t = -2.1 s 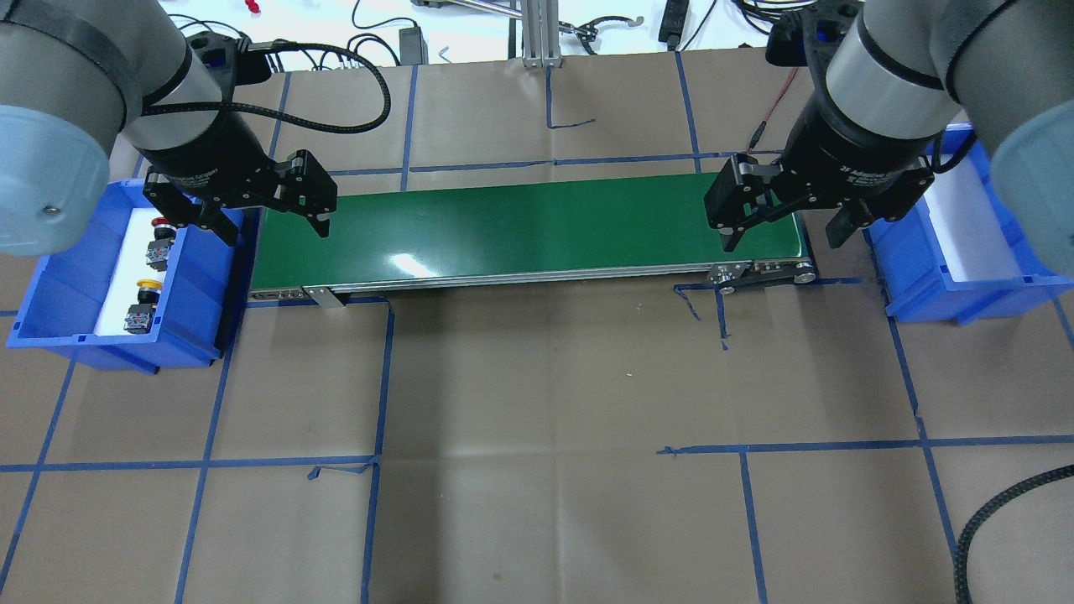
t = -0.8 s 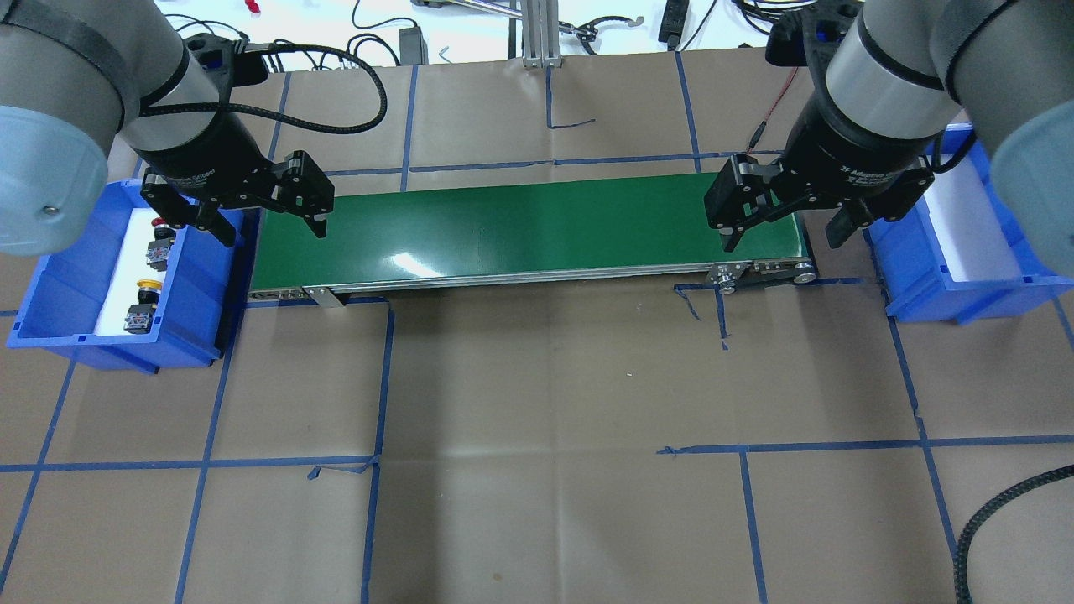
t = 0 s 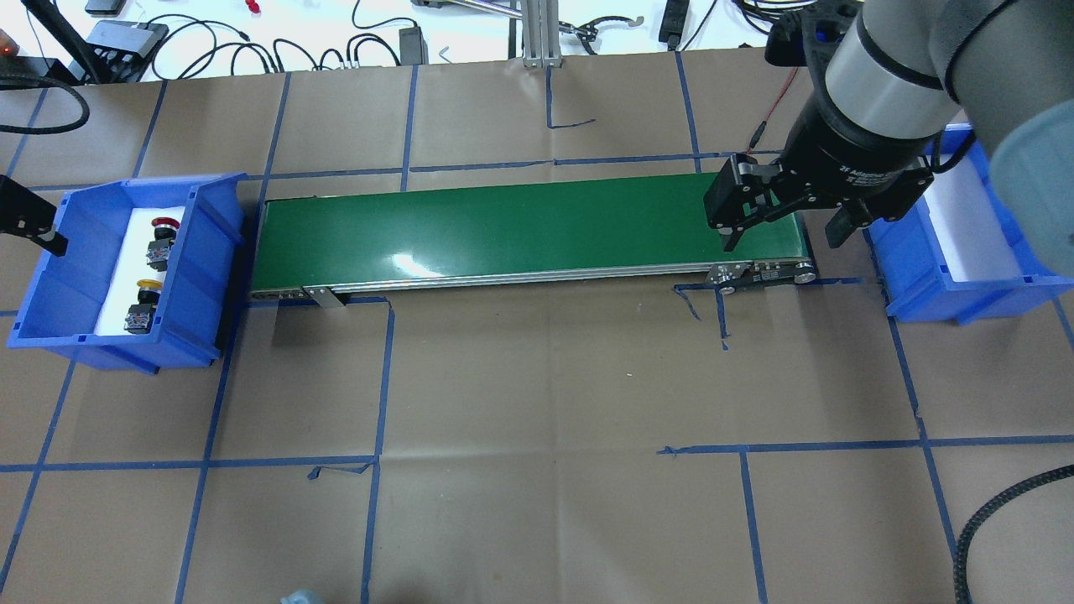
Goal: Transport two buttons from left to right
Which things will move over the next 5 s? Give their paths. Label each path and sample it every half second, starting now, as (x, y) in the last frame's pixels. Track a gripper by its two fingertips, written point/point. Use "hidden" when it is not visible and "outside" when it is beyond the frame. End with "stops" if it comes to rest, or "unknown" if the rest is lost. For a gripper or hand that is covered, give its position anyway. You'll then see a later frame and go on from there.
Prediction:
yellow-capped push button: (143, 307) (143, 307) (143, 307) (143, 307) (143, 307) (143, 307) (142, 307) (133, 304) (100, 278) (90, 212) (152, 183)
robot's left gripper: outside/(67, 248) outside/(70, 251) (47, 263)/(111, 255) (78, 278)/(137, 273) (105, 298)/(162, 294) (115, 316)/(170, 311) (120, 313)/(168, 309) (134, 310)/(157, 308) (103, 285)/(128, 282) (55, 216)/(82, 214) (155, 162)/(184, 161)

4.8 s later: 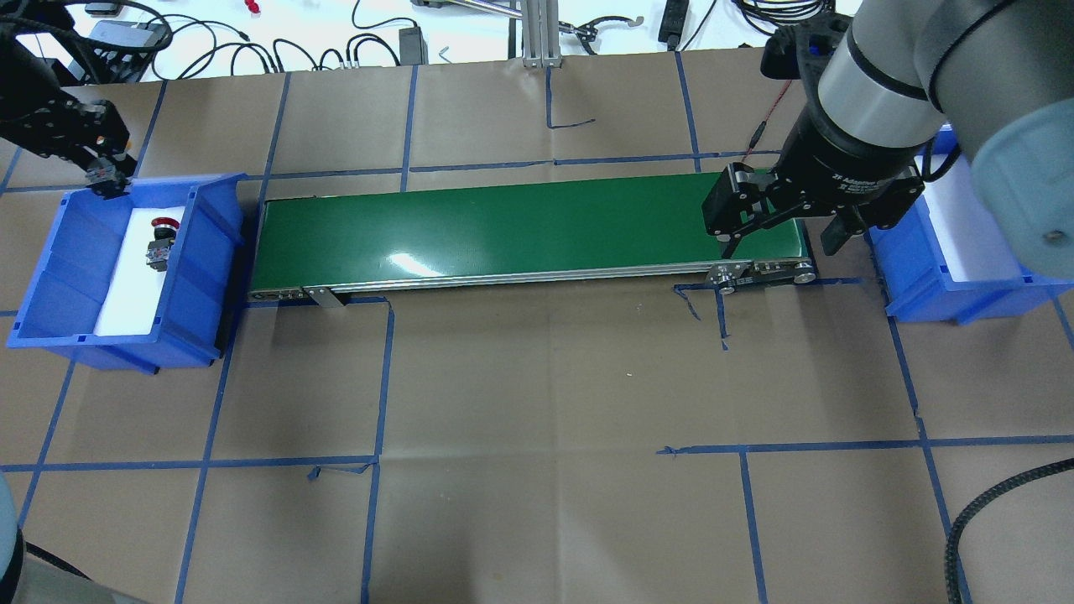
yellow-capped push button: (106, 169) (206, 199) (285, 230) (302, 236) (305, 232) (310, 230) (321, 229) (335, 228) (348, 226) (359, 226) (376, 226)
robot's left gripper: (98, 174)/(126, 173) (222, 184)/(250, 183) (278, 232)/(303, 232) (300, 243)/(324, 245) (300, 234)/(324, 236) (299, 232)/(325, 234) (271, 209)/(329, 213) (230, 174)/(296, 178) (156, 167)/(225, 169) (80, 190)/(145, 191) (49, 203)/(109, 205)

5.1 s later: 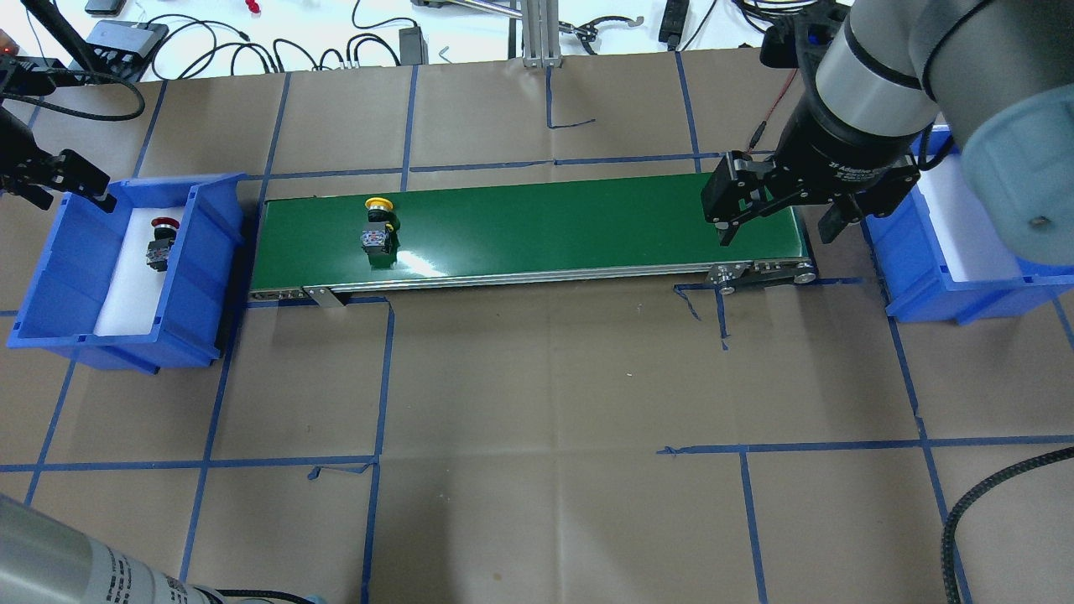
yellow-capped push button: (378, 226) (389, 225) (402, 225) (416, 224) (428, 223) (438, 222) (452, 221) (466, 220) (478, 220) (492, 219) (506, 217)
red-capped push button: (161, 243) (161, 243) (161, 243) (161, 243) (161, 243) (159, 245) (153, 247) (141, 238) (107, 224) (127, 204) (179, 193)
robot's left gripper: (50, 203)/(110, 206) (78, 209)/(134, 211) (104, 216)/(158, 217) (121, 227)/(173, 228) (133, 235)/(183, 236) (140, 236)/(183, 236) (152, 236)/(170, 236) (140, 225)/(159, 225) (111, 211)/(131, 210) (95, 189)/(118, 188) (182, 174)/(206, 172)
robot's right gripper: (725, 237)/(818, 235) (725, 237)/(818, 235) (724, 237)/(817, 235) (724, 238)/(817, 237) (723, 240)/(815, 238) (722, 239)/(813, 238) (722, 212)/(810, 211) (701, 184)/(780, 188) (686, 174)/(759, 180) (672, 170)/(742, 177) (655, 166)/(720, 174)

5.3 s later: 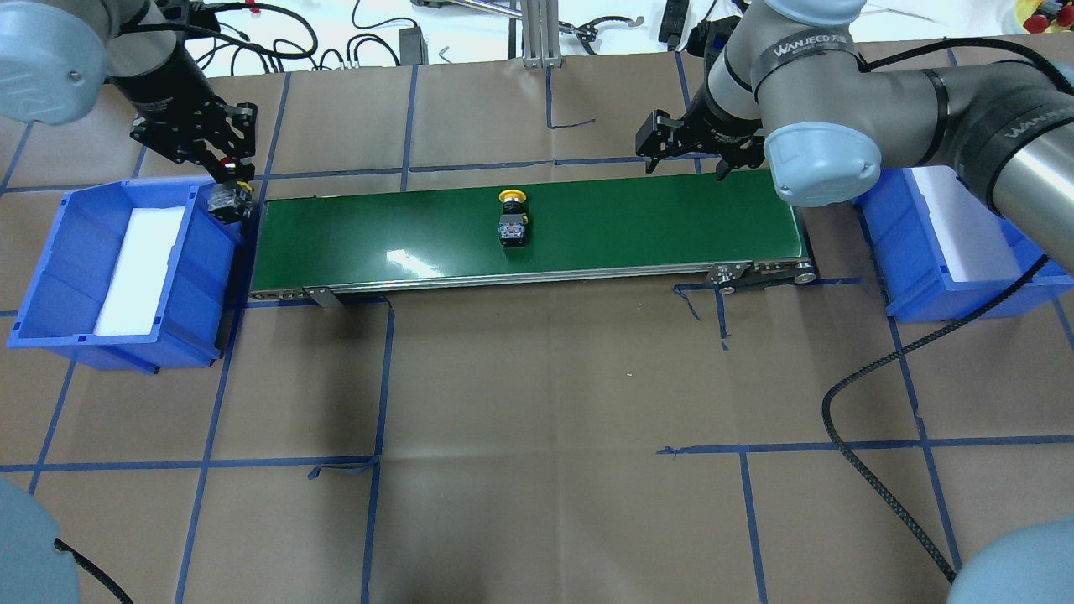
yellow-capped push button: (513, 216) (528, 216) (543, 215) (558, 214) (572, 213) (587, 213) (599, 212) (615, 211) (631, 210) (646, 209) (659, 208)
red-capped push button: (232, 193) (256, 210) (281, 226) (296, 234) (300, 232) (308, 227) (320, 228) (335, 227) (351, 225) (366, 224) (381, 223)
robot's left gripper: (239, 182)/(263, 179) (273, 212)/(296, 211) (285, 223)/(307, 224) (291, 214)/(311, 215) (295, 215)/(315, 216) (276, 207)/(325, 209) (250, 192)/(313, 194) (232, 196)/(306, 189) (250, 233)/(332, 223) stops
robot's right gripper: (652, 167)/(716, 175) (654, 176)/(716, 183) (654, 175)/(715, 183) (654, 179)/(716, 186) (655, 184)/(716, 191) (654, 182)/(716, 189) (650, 184)/(710, 194) (636, 186)/(695, 198) (621, 188)/(679, 200) (619, 202)/(677, 213) (635, 212)/(680, 218)

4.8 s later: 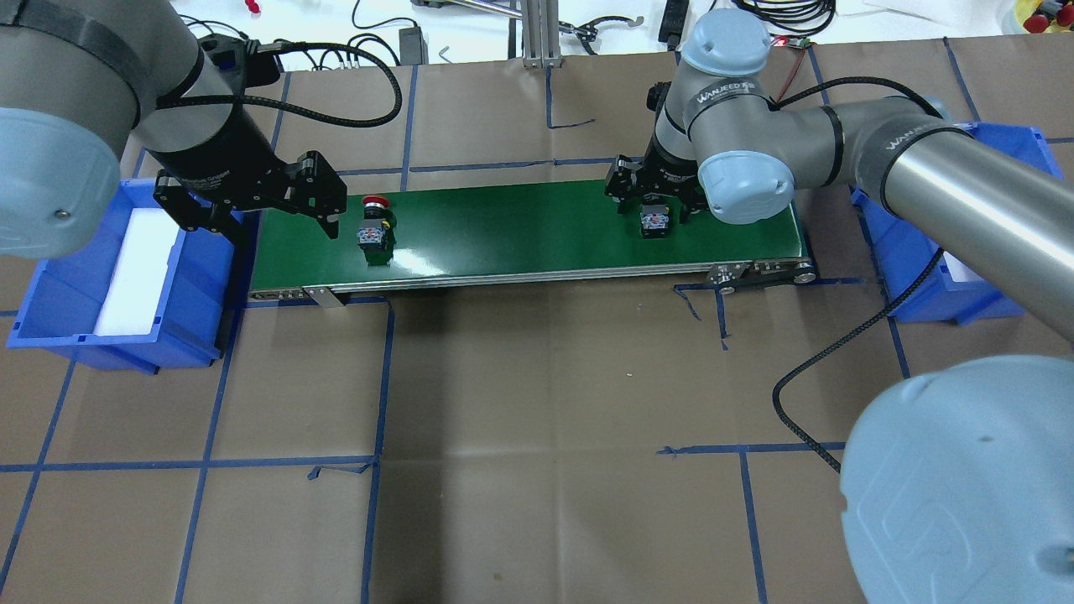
yellow-capped push button: (654, 208) (663, 208) (734, 175) (832, 166) (936, 166) (1014, 173) (1000, 206) (987, 232) (977, 242) (966, 251) (962, 253)
red-capped push button: (374, 223) (389, 223) (402, 222) (416, 221) (432, 220) (447, 220) (458, 219) (471, 218) (486, 217) (501, 217) (512, 216)
robot's right gripper: (623, 208)/(680, 217) (648, 213)/(674, 216) (718, 176)/(747, 179) (869, 136)/(903, 134) (991, 139)/(1025, 135) (985, 178)/(1015, 174) (965, 220)/(994, 217) (962, 246)/(990, 244) (953, 252)/(981, 252) (945, 254)/(976, 254) (936, 238)/(999, 237)

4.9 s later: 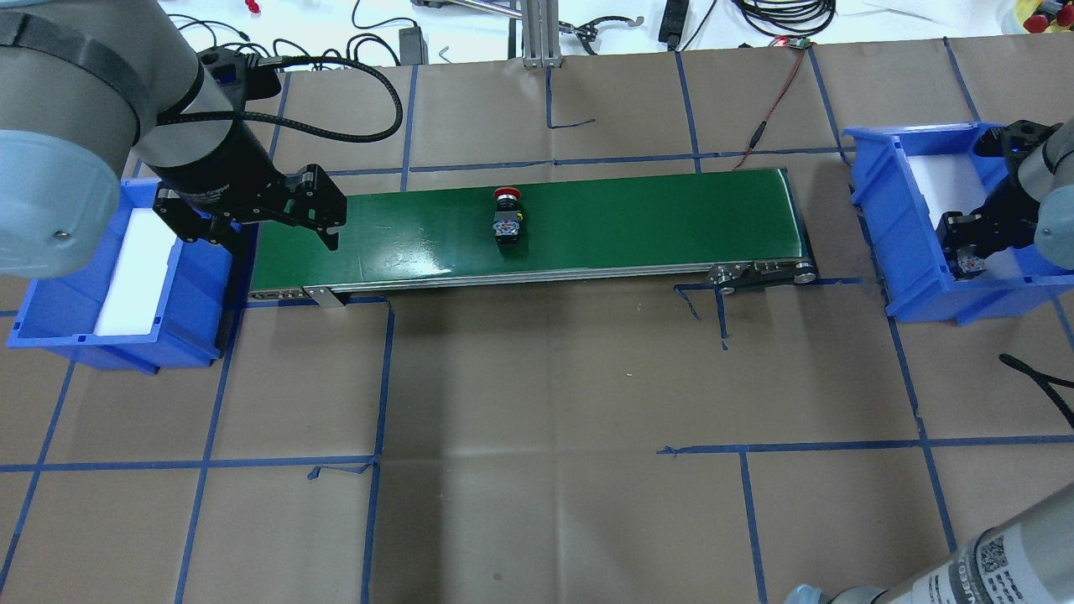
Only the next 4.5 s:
red-capped push button: (507, 216) (534, 213) (547, 213) (559, 212) (570, 211) (589, 210) (603, 209) (616, 208) (631, 207) (645, 207)
robot's right gripper: (939, 242)/(993, 242) (941, 204)/(1010, 199) (985, 154)/(1065, 146) (941, 127)/(1022, 117) (787, 112)/(870, 112) (720, 115)/(797, 114) (696, 137)/(767, 136) (658, 158)/(723, 162) (631, 170)/(694, 179) (626, 190)/(686, 199)

